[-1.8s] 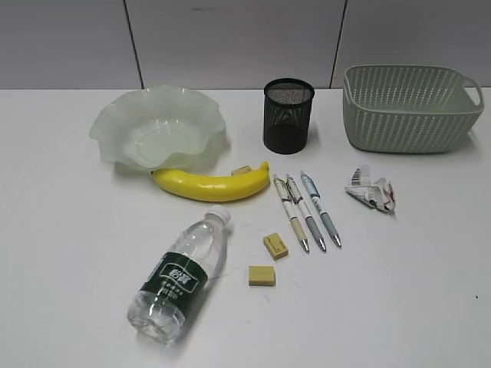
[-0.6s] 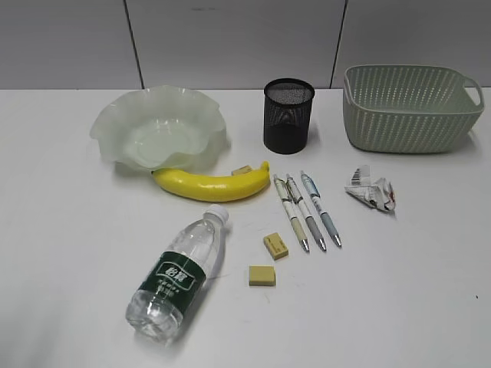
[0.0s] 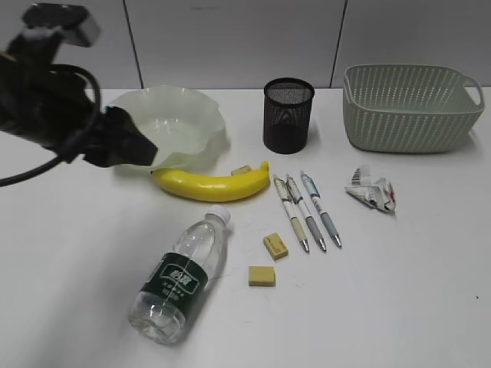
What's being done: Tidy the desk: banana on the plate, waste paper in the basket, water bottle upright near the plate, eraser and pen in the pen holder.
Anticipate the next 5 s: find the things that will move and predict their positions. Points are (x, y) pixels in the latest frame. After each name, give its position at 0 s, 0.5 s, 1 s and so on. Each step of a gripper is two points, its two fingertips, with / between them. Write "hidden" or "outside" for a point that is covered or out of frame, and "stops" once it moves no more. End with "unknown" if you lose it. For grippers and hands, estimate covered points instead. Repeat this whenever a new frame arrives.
yellow banana: (211, 186) (211, 186) (211, 186) (211, 186) (210, 186) (209, 187) (211, 156) (215, 91) (167, 108) (151, 134) (150, 137)
pale green wavy plate: (158, 127) (158, 127) (158, 127) (158, 127) (158, 127) (158, 127) (157, 126) (156, 125) (155, 126) (144, 128) (142, 128)
robot's left gripper: (114, 143)/(146, 154) (185, 206)/(215, 219) (194, 183)/(222, 197) (240, 152)/(258, 175) (238, 170)/(252, 194) (236, 179)/(247, 201) (238, 171)/(247, 189) (248, 70)/(263, 89) (187, 84)/(201, 99) (168, 124)/(188, 139) (162, 80)/(187, 94)

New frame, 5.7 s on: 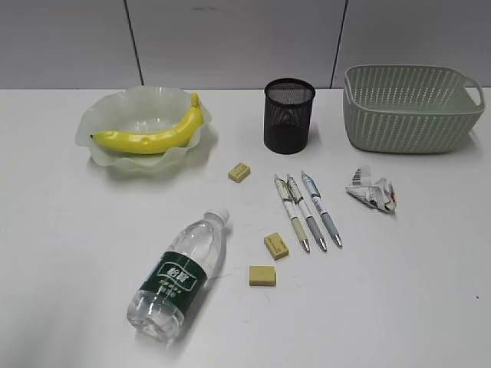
water bottle with green label: (178, 277) (178, 277) (178, 277) (178, 277) (178, 277) (178, 277) (178, 277) (172, 275) (158, 270) (144, 250) (131, 209)
crumpled paper: (372, 191) (372, 191) (372, 191) (374, 185) (420, 28) (411, 123) stops
robot's left gripper: outside outside outside outside outside outside outside (55, 165)/(98, 178) (194, 209)/(229, 225) (192, 168)/(213, 175) (108, 155)/(130, 159)
robot's right gripper: outside outside (432, 194)/(468, 193) (368, 186)/(386, 184) (428, 19)/(429, 19) (431, 20)/(471, 17) outside outside stops

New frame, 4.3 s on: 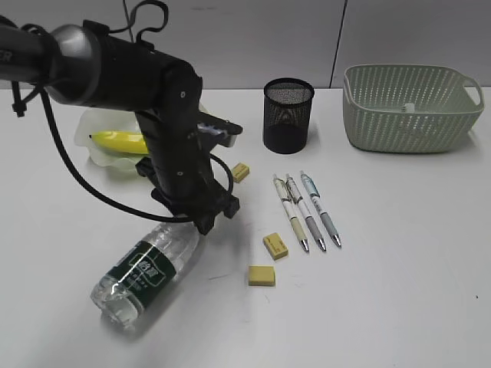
water bottle with green label: (150, 268) (137, 227) (124, 186) (122, 181) stops
blue pen: (321, 209) (321, 209) (321, 209) (321, 209) (321, 209) (321, 209) (321, 209) (321, 209) (322, 209) (324, 209) (326, 71)
beige pen: (292, 213) (292, 213) (292, 213) (292, 213) (292, 213) (292, 213) (292, 213) (292, 213) (290, 214) (276, 221) (275, 222)
robot's left gripper: (188, 219)/(206, 228) (157, 154)/(178, 160) (88, 128)/(110, 133) (103, 132)/(124, 137) (86, 107)/(128, 119) outside outside stops
robot's right gripper: outside outside outside outside outside outside outside (366, 165)/(391, 156) (299, 185)/(322, 180) (306, 188)/(315, 186) (319, 44)/(329, 41)

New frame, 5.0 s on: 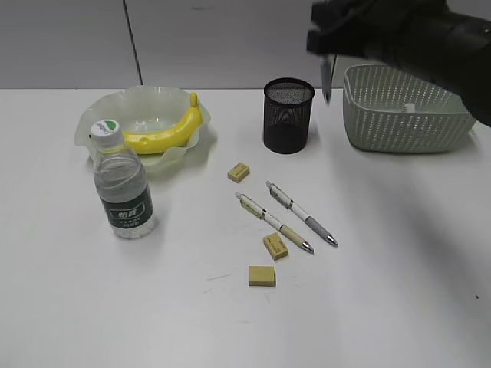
blue pen: (326, 58) (311, 74) (295, 89) (280, 104) (279, 105) (279, 105) (279, 105) (279, 105) (279, 105) hidden hidden
tan eraser: (275, 246) (275, 246) (275, 246) (275, 246) (275, 246) (275, 246) (275, 246) (275, 246) (272, 247) (264, 248) (256, 249)
robot's left gripper: outside outside outside outside outside outside (269, 127)/(287, 129) (256, 194)/(278, 194) (234, 195)/(262, 188) (246, 200)/(271, 196) (254, 202)/(263, 201)
robot's right gripper: (321, 14)/(331, 12) (296, 26)/(305, 25) (287, 42)/(319, 37) (453, 131)/(489, 118) outside stops

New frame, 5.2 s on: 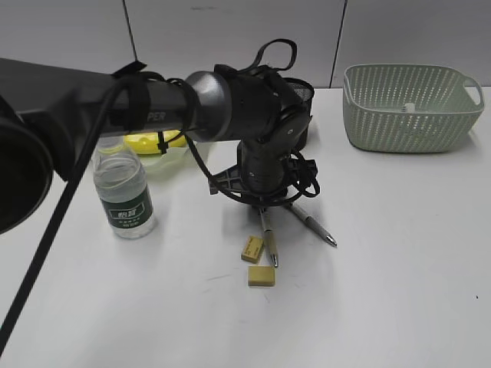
beige pen: (267, 226) (276, 150) (285, 74) (286, 72) (284, 94) (283, 111) stops
robot's left gripper: (256, 201)/(264, 199) (294, 93)/(303, 92) outside (310, 19)/(317, 21) (308, 30)/(319, 33) outside outside outside outside stops
robot's right gripper: outside outside outside outside outside outside outside outside outside outside (431, 178)/(456, 168)

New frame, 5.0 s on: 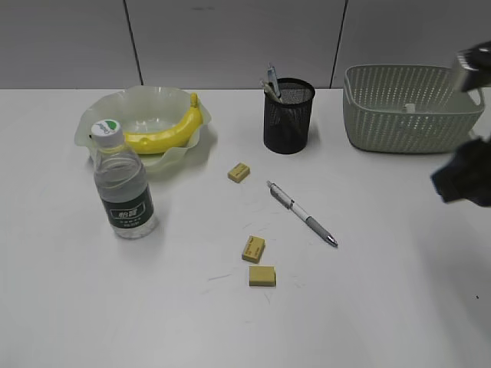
grey and white pen: (302, 214) (302, 214) (302, 214) (318, 59) (315, 54) (307, 86) (302, 106) stops
tan eraser: (253, 249) (253, 249) (253, 249) (253, 249) (253, 249) (253, 249) (253, 249) (253, 249) (259, 239) (269, 224) (279, 208)
robot's left gripper: outside outside outside outside outside outside outside outside (203, 88)/(225, 100) (248, 230)/(274, 245) (252, 239)/(263, 245)
robot's right gripper: (451, 185)/(475, 176) (296, 172)/(319, 159) (280, 202)/(294, 195) (307, 12)/(316, 9) (294, 43)/(299, 42) (296, 47)/(330, 38) outside outside stops

